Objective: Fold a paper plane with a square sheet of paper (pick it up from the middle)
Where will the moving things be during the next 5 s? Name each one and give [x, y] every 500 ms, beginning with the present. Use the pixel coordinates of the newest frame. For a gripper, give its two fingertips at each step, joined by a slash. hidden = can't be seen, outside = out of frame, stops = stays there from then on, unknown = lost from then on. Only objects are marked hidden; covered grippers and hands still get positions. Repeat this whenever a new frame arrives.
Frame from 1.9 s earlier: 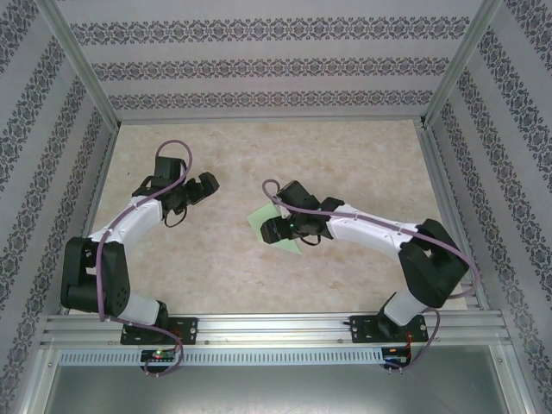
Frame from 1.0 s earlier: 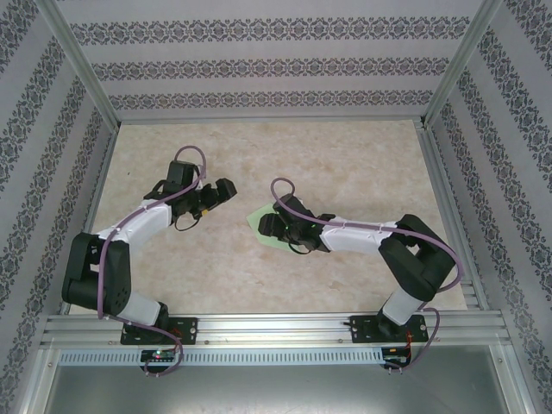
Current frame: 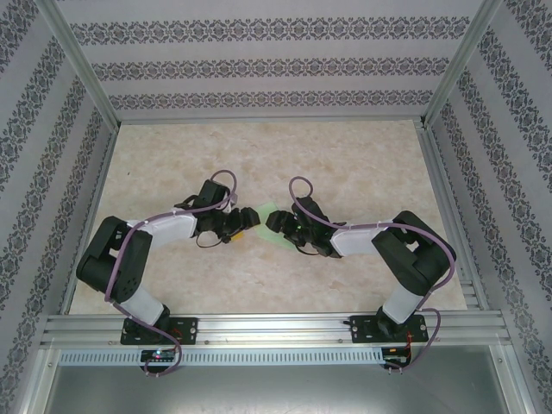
robot's left gripper: [243, 234]/[258, 224] [252, 239]/[262, 232] [258, 237]/[266, 230] [257, 238]/[267, 230] [260, 233]/[268, 228] [260, 229]/[266, 224] [263, 228]/[268, 223] [266, 229]/[266, 229] stops
robot's right gripper: [269, 223]/[282, 232] [272, 225]/[282, 232] [273, 226]/[282, 232] [274, 226]/[282, 232] [274, 226]/[282, 231] [274, 226]/[282, 231] [273, 227]/[282, 232] [279, 225]/[294, 226] [277, 240]/[291, 228] [276, 239]/[285, 229] [276, 234]/[281, 228]

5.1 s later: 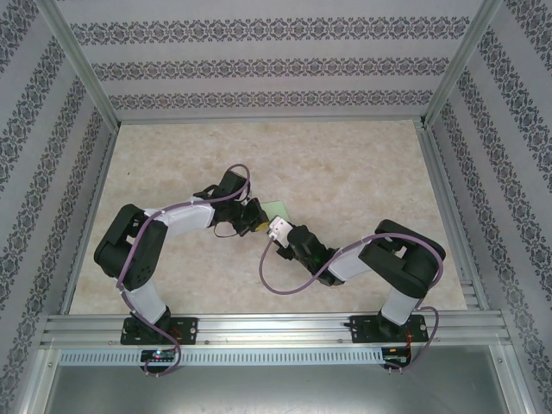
robot's left gripper: [267, 224]/[267, 224] [252, 211]/[261, 203] [248, 213]/[258, 204] [259, 222]/[265, 216] [262, 223]/[267, 219] [264, 224]/[269, 220] [268, 230]/[271, 227] stops

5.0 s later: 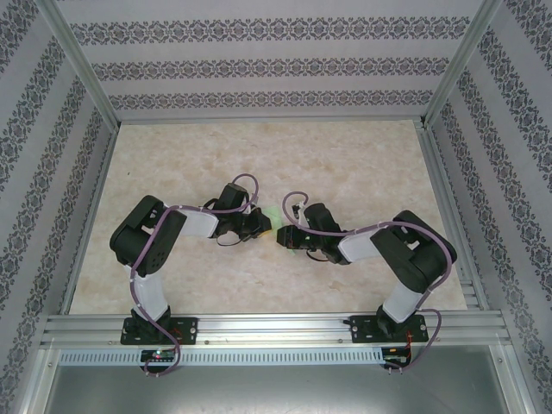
robot's left gripper: [270, 230]/[271, 229] [270, 230]/[272, 229] [275, 229]/[278, 227] [275, 233]/[278, 232] [275, 233]/[278, 232] [275, 233]/[277, 232] [275, 233]/[277, 232] [275, 233]/[277, 232] [275, 233]/[278, 231] [282, 232]/[285, 230] [280, 237]/[282, 236]
robot's right gripper: [276, 236]/[279, 237] [279, 240]/[280, 240] [278, 241]/[279, 241] [277, 240]/[280, 241] [282, 245]/[285, 246] [283, 247]/[285, 248] [287, 252]/[289, 252] stops

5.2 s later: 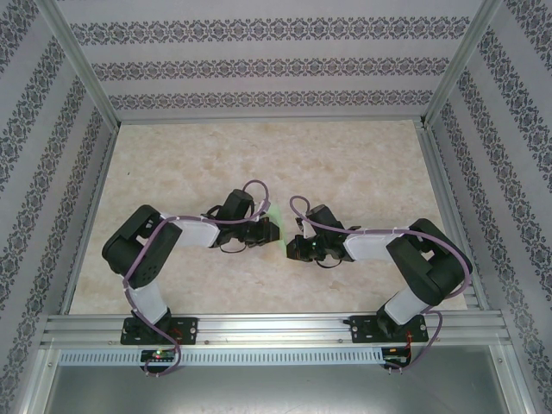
robot's left gripper: [280, 239]/[282, 238] [279, 242]/[281, 241] [279, 241]/[281, 240] [278, 241]/[280, 241] [278, 241]/[279, 241] [278, 241]/[279, 241] [278, 241]/[279, 241] [278, 241]/[279, 241] [278, 238]/[281, 237] [278, 228]/[281, 228] [279, 227]/[281, 227]

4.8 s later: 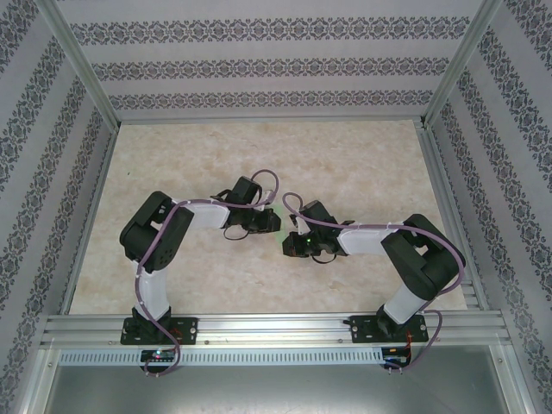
robot's left gripper: [277, 229]/[280, 228] [279, 227]/[281, 227] [279, 227]/[281, 227] [279, 227]/[281, 227] [280, 221]/[283, 221] [275, 227]/[279, 226] [271, 225]/[275, 225] [261, 220]/[264, 220] [255, 215]/[258, 215] [280, 233]/[282, 233] [275, 232]/[277, 232]
robot's right gripper: [283, 253]/[284, 253] [284, 252]/[285, 252] [282, 245]/[282, 245] [280, 241]/[280, 241] [280, 242]/[280, 242] [284, 250]/[284, 250] stops

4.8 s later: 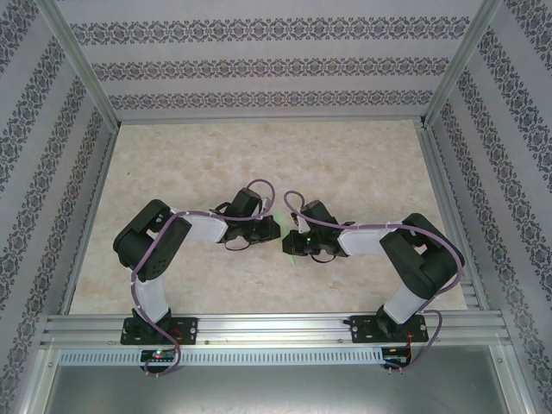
robot's left gripper: [278, 235]/[280, 235] [265, 220]/[268, 218] [253, 210]/[256, 209] [255, 204]/[257, 203] [272, 223]/[273, 222] [270, 221]/[271, 221] [270, 221]/[270, 221] [270, 221]/[270, 221] [266, 217]/[272, 215] [265, 216]/[284, 216] [263, 223]/[279, 226]
robot's right gripper: [283, 250]/[283, 250] [283, 251]/[284, 251] [283, 250]/[283, 250] [282, 249]/[282, 249] [279, 243]/[280, 243] [274, 240]/[275, 240] [285, 258]/[286, 258] [290, 267]/[290, 267] [300, 241]/[313, 241] [325, 213]/[348, 221] [330, 219]/[353, 228]

